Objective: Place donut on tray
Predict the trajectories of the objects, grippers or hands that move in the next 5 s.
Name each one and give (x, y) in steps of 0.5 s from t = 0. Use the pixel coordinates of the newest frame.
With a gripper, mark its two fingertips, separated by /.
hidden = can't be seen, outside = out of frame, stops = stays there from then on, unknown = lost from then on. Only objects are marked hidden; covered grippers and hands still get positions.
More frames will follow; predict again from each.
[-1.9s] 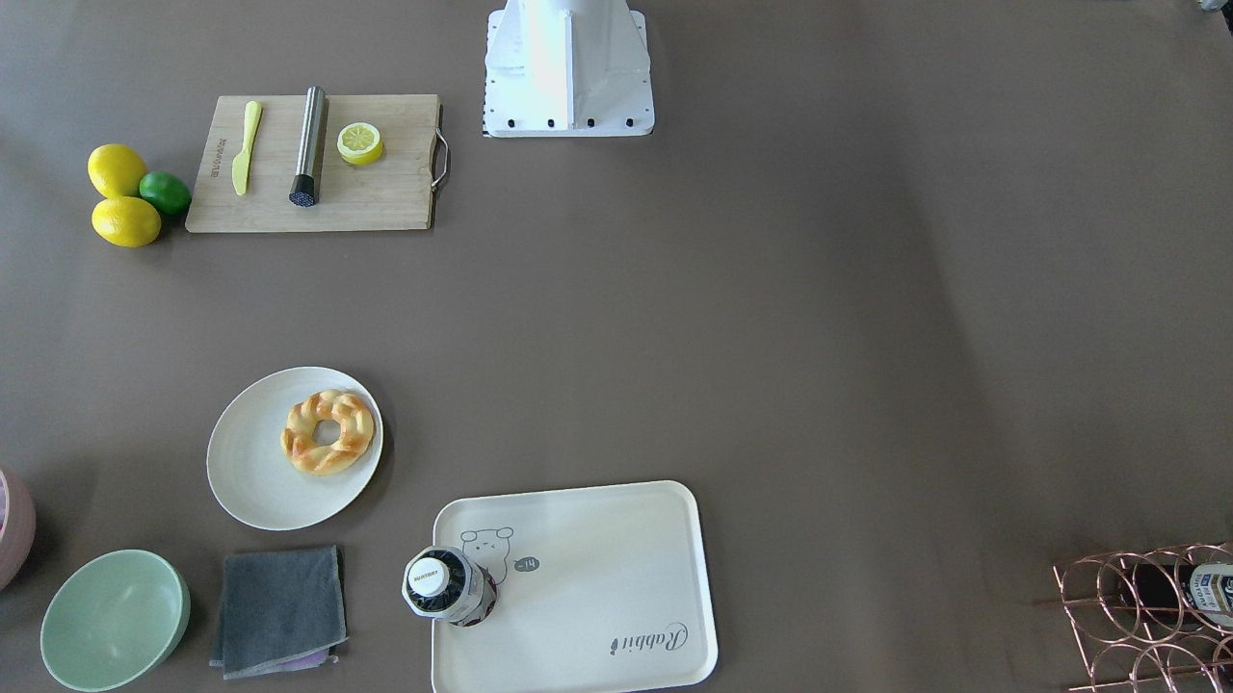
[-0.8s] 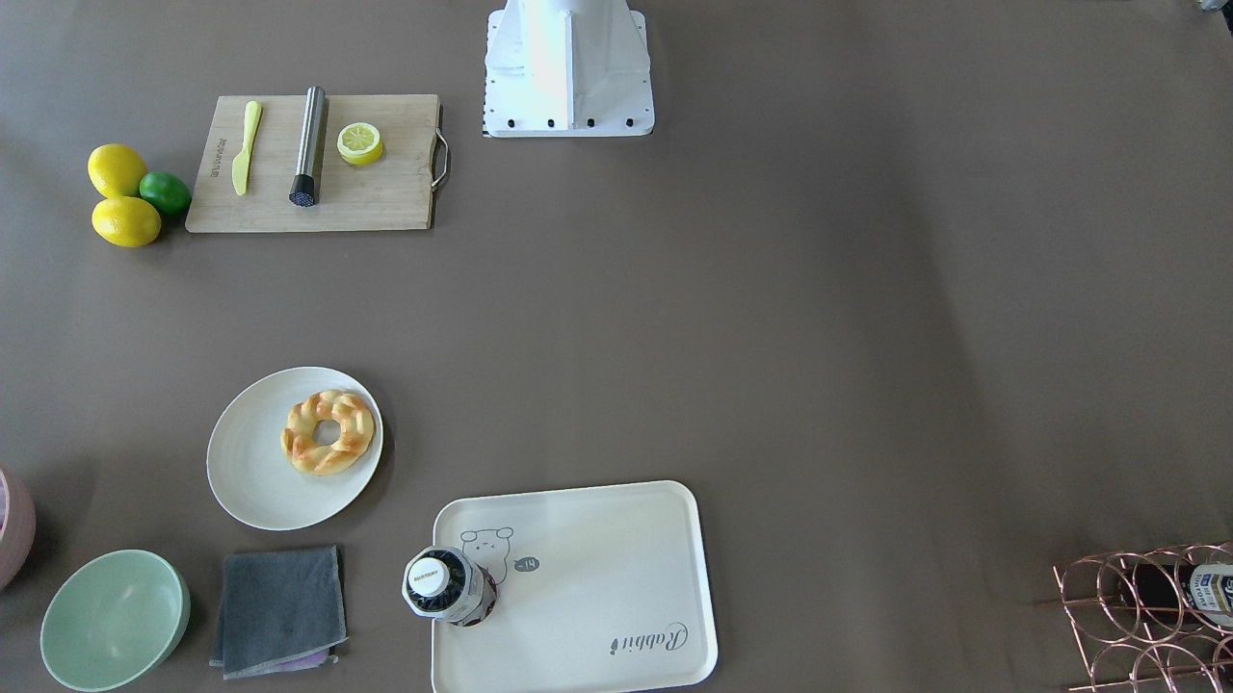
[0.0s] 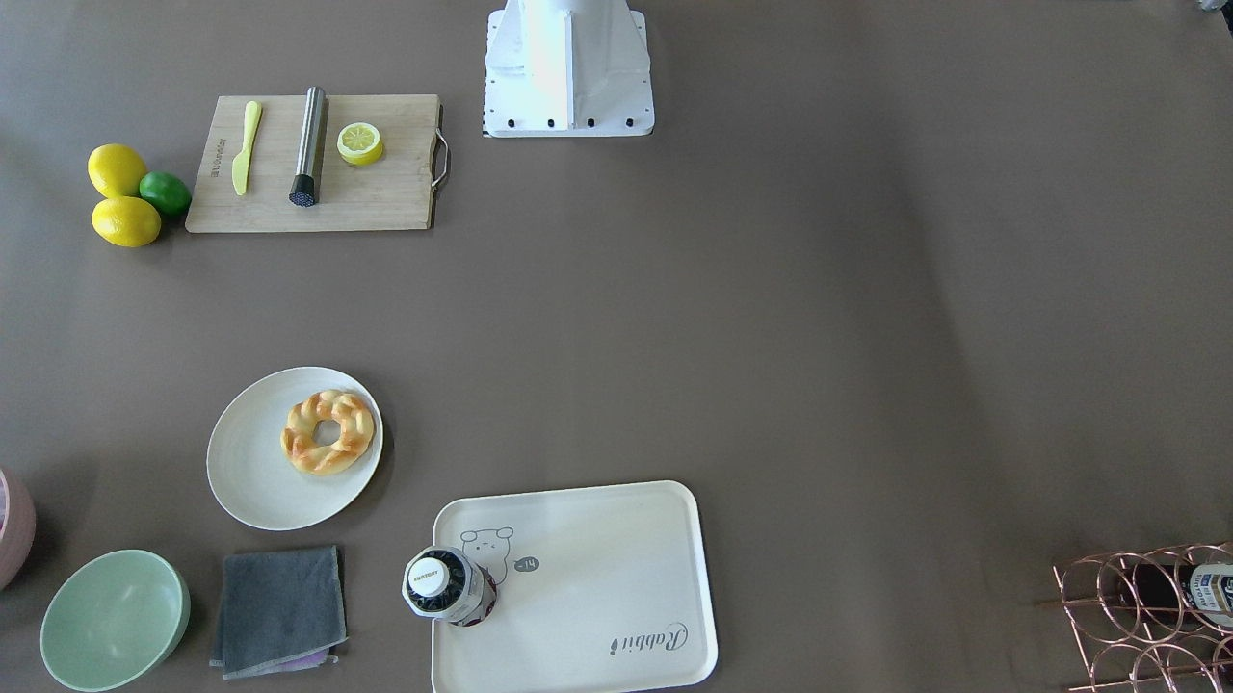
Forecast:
white round plate: (295, 449) (295, 449) (295, 449) (295, 449) (295, 449) (295, 449) (295, 449) (308, 445) (323, 441) (389, 418) (511, 375)
golden twisted donut: (327, 431) (327, 431) (327, 431) (327, 431) (327, 431) (327, 431) (327, 431) (341, 428) (356, 424) (418, 399) (532, 354)
robot's left gripper: outside outside outside outside outside/(1187, 333) (1206, 345)/(1145, 324) (1181, 346)/(1122, 324) (1176, 344)/(1117, 321) (1175, 342)/(1117, 319) (1172, 340)/(1115, 316) (1160, 339)/(1106, 317)
robot's right gripper: outside outside outside (55, 328)/outside (225, 369)/(149, 384) (277, 425)/(207, 435) (257, 434)/(194, 438) (250, 439)/(215, 439) (236, 441)/(234, 441) (278, 416)/(276, 416) (431, 363)/(429, 363)

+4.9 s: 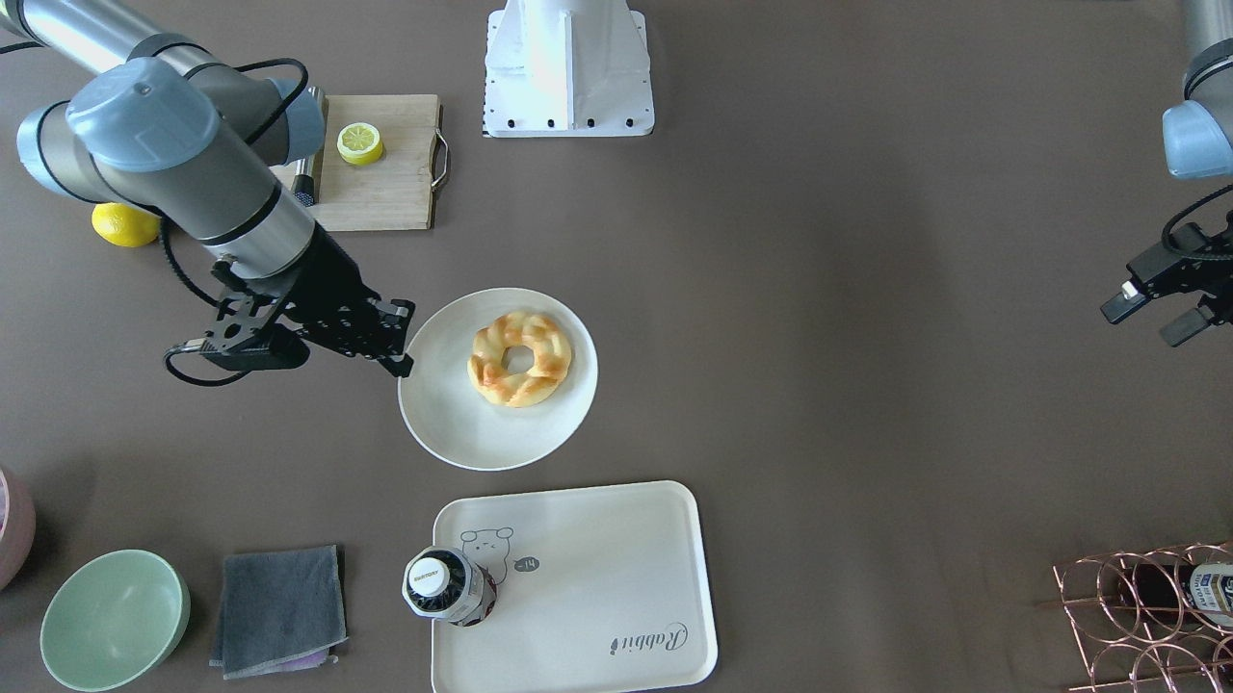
white round plate: (497, 379) (604, 347) (711, 315) (812, 286) (827, 296) (835, 302) (835, 302) (836, 302) (828, 325) (814, 369) (800, 412)
golden twisted donut: (518, 358) (621, 329) (723, 299) (820, 272) (834, 284) (842, 290) (844, 290) (845, 289) (838, 309) (822, 346) (807, 384)
robot's left gripper: (1164, 339)/(1109, 318) (1111, 326)/(1060, 304) (1041, 324)/(992, 305) (999, 329)/(948, 313) (960, 318)/(913, 302) (924, 303)/(891, 290) (915, 289)/(901, 283) (914, 292)/(903, 287) (909, 291)/(907, 290) (904, 302)/(901, 302) (882, 380)/(879, 380)
robot's right gripper: (403, 372)/(402, 373) (602, 290)/(600, 290) (696, 255)/(694, 255) (727, 259)/(725, 259) (744, 270)/(742, 270) (745, 272)/(743, 272) (744, 273)/(742, 272) (746, 270)/(744, 270) (747, 272)/(743, 271) (777, 258)/(721, 253) (733, 223)/(650, 226)

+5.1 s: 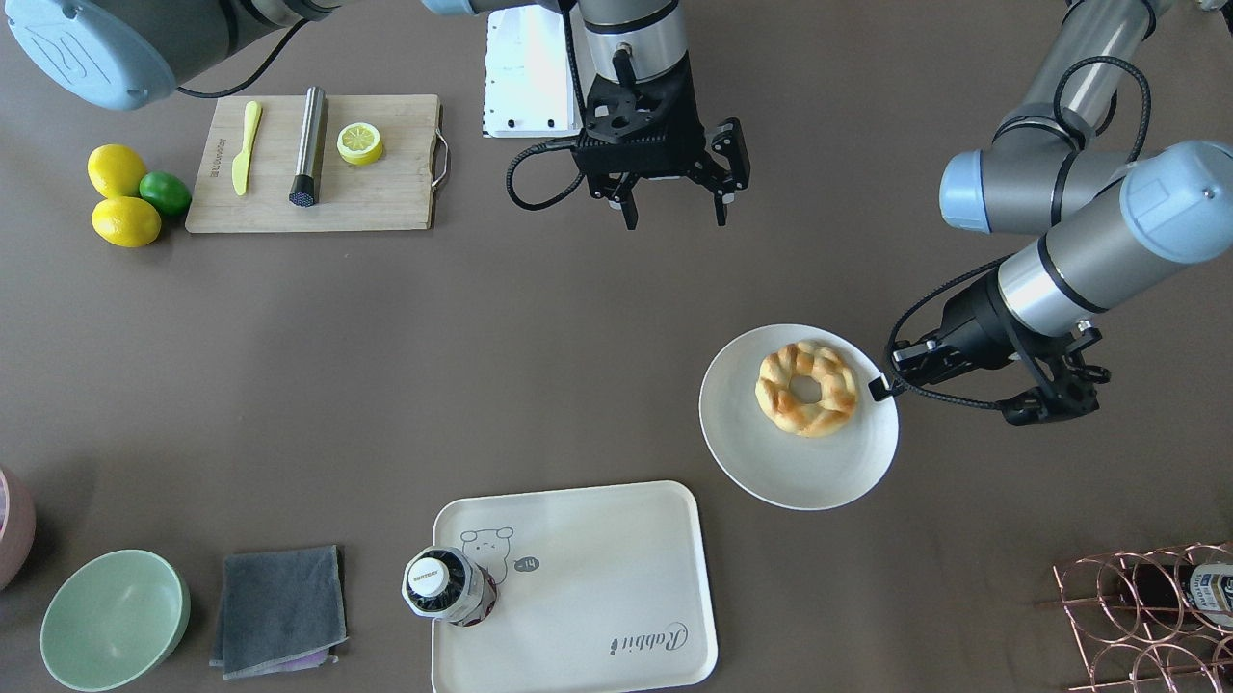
white round plate: (798, 418) (760, 543) (704, 599) (654, 599) (603, 599) stops
golden twisted donut: (805, 389) (763, 509) (708, 564) (655, 564) (603, 564) stops
robot's left gripper: (878, 395)/(875, 395) (855, 512)/(852, 513) (780, 552)/(777, 553) (703, 549)/(701, 550) (687, 548)/(670, 555) (769, 491)/(708, 509) (976, 431)/(911, 437) (1224, 378)/(1158, 375) outside outside outside
robot's right gripper: (718, 222)/(636, 226) (547, 298)/(464, 305) (288, 361)/(197, 379) (45, 358)/outside outside outside outside outside outside stops

